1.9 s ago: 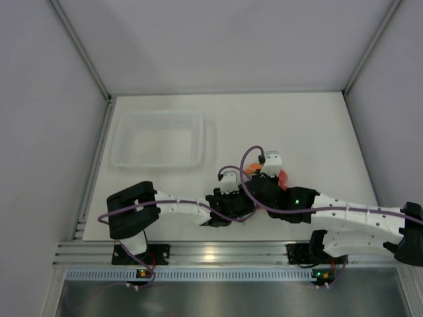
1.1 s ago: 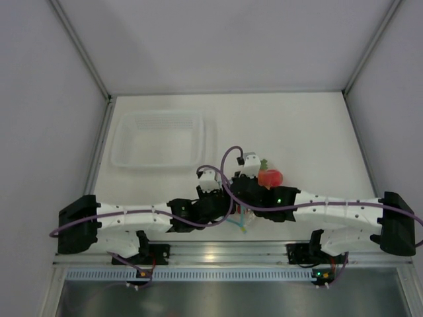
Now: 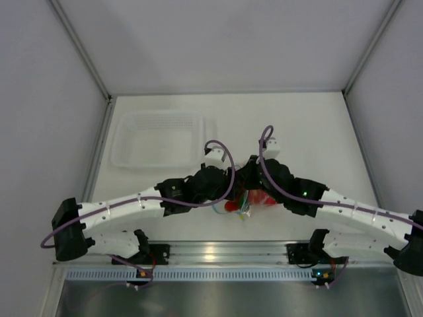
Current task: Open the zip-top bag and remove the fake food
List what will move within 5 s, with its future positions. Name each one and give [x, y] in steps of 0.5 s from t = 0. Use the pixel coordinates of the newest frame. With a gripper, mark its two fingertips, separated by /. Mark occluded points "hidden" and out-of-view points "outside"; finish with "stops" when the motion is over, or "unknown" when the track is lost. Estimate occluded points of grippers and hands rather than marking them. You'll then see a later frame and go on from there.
clear zip-top bag: [247, 192] [250, 179] [252, 181] [254, 183] [253, 184] [250, 182] [252, 182] [252, 181] [253, 184] [251, 188] [254, 190]
dark purple fake fruit: hidden hidden hidden hidden hidden [141, 140] [142, 147] hidden [150, 160] stops
bunch of red fake berries with leaves: [237, 195] [245, 179] [246, 182] [246, 185] [246, 186] [246, 184] [247, 185] [248, 182] [250, 186] [250, 191] [254, 195]
fake orange: hidden [250, 166] [249, 168] [248, 170] [245, 171] [240, 169] [242, 170] [243, 167] [247, 170] hidden [241, 180]
red fake tomato: [269, 197] [272, 194] [273, 192] [275, 190] [273, 188] [268, 187] [270, 187] [271, 187] [271, 188] [268, 192] [271, 194]
red fake pepper: [256, 196] [264, 185] [265, 185] [266, 185] [265, 185] [262, 185] [263, 185] [264, 185] hidden hidden hidden
robot's left gripper: [223, 184]/[239, 187] [225, 172]/[240, 177] [217, 166]/[233, 171] [179, 138]/[196, 136] [148, 130]/[162, 123] [132, 145]/[147, 135] [139, 124]/[158, 113] [212, 144]/[231, 147] [246, 183]/[254, 190] [251, 177]/[256, 184] [259, 192]/[263, 206]
robot's right gripper: [236, 172]/[236, 172] [255, 156]/[255, 156] [259, 154]/[259, 154] [258, 156]/[258, 156] [251, 159]/[251, 159] [254, 158]/[254, 158] [254, 158]/[254, 158] [257, 155]/[257, 155] [258, 158]/[258, 158] [251, 166]/[251, 166] [256, 165]/[256, 165]

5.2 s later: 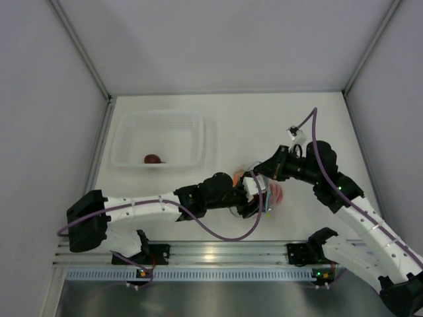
clear zip-top bag: [256, 190] [258, 193] [261, 194] [262, 193] [263, 192] [261, 193] [261, 188] [262, 185] [267, 185] [271, 186] [272, 186]
bunch of red fake berries with leaves: [256, 197] [258, 202] [261, 204] [259, 196] [255, 187] [254, 184] [220, 146] [179, 126] [155, 129] [150, 141] [147, 143]
fake orange: [241, 180] [241, 181] [243, 182] hidden hidden hidden [251, 187] [254, 185] [260, 186] [263, 188] [265, 196]
red fake tomato: [274, 193] [273, 192] [275, 193] [276, 199] [275, 203] [274, 204] [276, 203] [277, 202] [281, 201] [284, 200] [284, 199]
red fake pepper: hidden hidden hidden hidden hidden hidden [268, 186] [270, 185] [275, 185] stops
robot's left gripper: [261, 191]/[266, 207] [266, 188]/[272, 200] [271, 191]/[272, 192] [269, 191]/[270, 193] [255, 173]/[256, 174] [256, 169]/[257, 169] [225, 137]/[227, 137] [167, 109]/[169, 108] [151, 111]/[152, 111] [137, 130]/[145, 126] [131, 117]/[150, 102]
robot's right gripper: [255, 167]/[255, 167] [253, 171]/[253, 171] [256, 172]/[256, 172] [266, 160]/[266, 160] [270, 174]/[270, 174] [266, 175]/[266, 175] [270, 171]/[270, 171] [277, 164]/[277, 164] stops

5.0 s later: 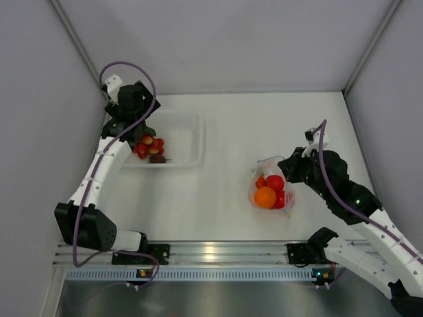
clear zip-top bag: [272, 186] [270, 186] [271, 187] [273, 187] [279, 190] [284, 192] [281, 194] [275, 195] [266, 196] [262, 197] [259, 195]
fake orange: [265, 197] [264, 198] hidden hidden hidden hidden hidden hidden hidden [246, 181] [235, 167]
fake carrot: [262, 187] [260, 188] hidden hidden [282, 184] [283, 184] [278, 185] [271, 188] [263, 186] [263, 189] [260, 188]
red fake tomato: [284, 199] [282, 199] [284, 201] [286, 203] [292, 204] [296, 205] [293, 206] [287, 207] [278, 207] stops
red fake pepper: [275, 183] [272, 184] [275, 184] [278, 184] [287, 190] [292, 194] [288, 196] [281, 199] [271, 201] [268, 201] [270, 197]
robot's left gripper: [132, 116]/[151, 101] [210, 130]/[229, 129] [267, 180]/[270, 181] [265, 183]/[275, 184] [261, 191]/[278, 193] [259, 195]/[280, 200] [259, 197]/[277, 201] [251, 197]/[270, 202] [234, 189]/[253, 191] [241, 190]/[259, 190] [235, 179]/[252, 179]
robot's right gripper: [279, 162]/[279, 162] [276, 162]/[276, 162] [277, 161]/[277, 161] [283, 163]/[283, 163] [287, 167]/[287, 167] [286, 170]/[286, 170] [285, 172]/[285, 172] [269, 174]/[269, 174] [266, 176]/[266, 176] [262, 187]/[262, 187] [264, 184]/[264, 184]

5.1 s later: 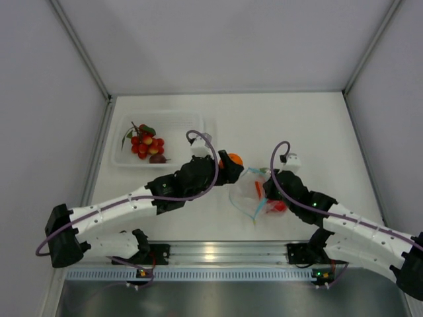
clear zip-top bag: [258, 195] [260, 193] [267, 193] [271, 194] [273, 194] [272, 192] [273, 190] [276, 189] [281, 191] [265, 190] [254, 192]
fake orange: [231, 163] hidden [182, 130] [184, 137] [182, 141] hidden [178, 146] stops
fake carrot: [259, 188] [260, 188] [262, 190] [263, 191] [263, 192] [264, 191] [267, 189] [271, 183] [283, 186] [266, 187] [256, 187]
red fake tomato: [278, 203] [280, 202] [284, 203] [286, 203] [286, 203] [286, 203] [287, 203] [290, 203] [297, 204] [278, 204] [270, 204]
red fake pepper: [270, 196] [272, 193] [272, 188] [275, 189] [275, 189] [275, 189] [276, 189] [279, 193] [289, 196] [272, 197] [262, 196]
robot's left gripper: [224, 169]/[241, 167] [176, 135]/[192, 127] [174, 134]/[190, 128] [173, 137]/[193, 129] [177, 127]/[197, 119] [233, 157]/[256, 160] [258, 175]/[268, 175] [266, 181]/[270, 180] [265, 186]/[268, 186] [230, 181]/[231, 181] [238, 187]/[248, 188]
robot's right gripper: [264, 184]/[264, 184] [267, 180]/[267, 180] [272, 175]/[272, 175] [277, 176]/[277, 176] [278, 175]/[278, 175] [277, 170]/[277, 170] [276, 168]/[276, 168] [278, 166]/[278, 166] [288, 169]/[288, 169] [261, 174]/[261, 174] [256, 173]/[256, 173]

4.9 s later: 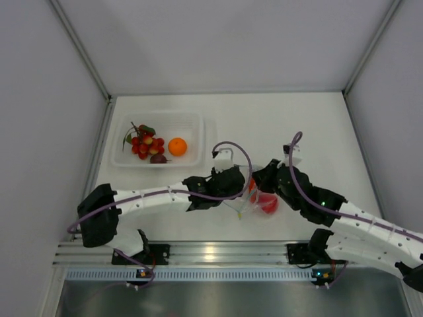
clear zip-top bag: [252, 192] [268, 194] [276, 197] [278, 197] [254, 191] [244, 194] [253, 194] [261, 194] stops
fake carrot: [253, 187] [273, 188] [281, 189] [283, 189] [254, 192] hidden hidden hidden hidden hidden hidden
red fake tomato: [268, 203] [283, 205] [290, 205] [293, 205] [263, 207] [251, 211] [261, 209] [271, 206] [275, 205] [271, 204] [272, 205]
red fake pepper: [262, 196] hidden hidden hidden [255, 193] hidden hidden hidden hidden [267, 186] [268, 188]
robot's left gripper: [232, 185]/[241, 185] [259, 197]/[273, 200] [261, 200]/[277, 203] [264, 201]/[279, 202] [233, 182]/[250, 183] [230, 182]/[246, 184] [238, 193]/[253, 196] [240, 197]/[254, 200] [244, 199]/[257, 201] [243, 197]/[252, 199] [246, 199]/[253, 201]
robot's right gripper: [252, 173]/[252, 173] [278, 173]/[278, 173] [282, 178]/[282, 178] [285, 180]/[285, 180] [260, 178]/[260, 178] [250, 181]/[250, 181] [268, 175]/[268, 175] [272, 178]/[272, 178] [273, 179]/[273, 179] [271, 180]/[271, 180] [270, 181]/[270, 181]

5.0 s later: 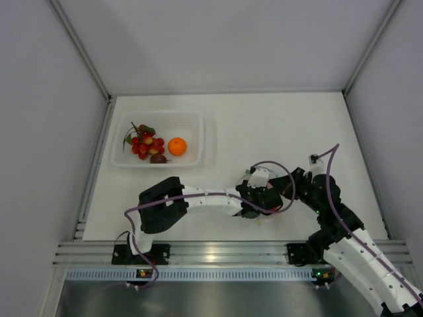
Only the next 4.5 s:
red fake tomato: [272, 205] [274, 204] [276, 204] [275, 204] [273, 204] hidden hidden [262, 201] [269, 206] [261, 206]
red fake pepper: [268, 188] [270, 188] [271, 188] [270, 188] [269, 187] hidden hidden [260, 186] [264, 193] [256, 194]
robot's left gripper: [245, 199]/[253, 201] [245, 200]/[253, 202] [247, 199]/[255, 202] [247, 200]/[253, 202] [240, 195]/[253, 199] [239, 191]/[249, 194] [238, 192]/[244, 194] [237, 194]/[244, 195] [247, 199]/[253, 201] [243, 193]/[249, 194]
robot's right gripper: [270, 180]/[270, 180] [270, 180]/[270, 180] [275, 178]/[275, 178] [272, 180]/[272, 180] [271, 179]/[271, 179] [272, 176]/[272, 176] [272, 174]/[272, 174] [265, 174]/[265, 174] [262, 171]/[262, 171] [259, 182]/[259, 182]

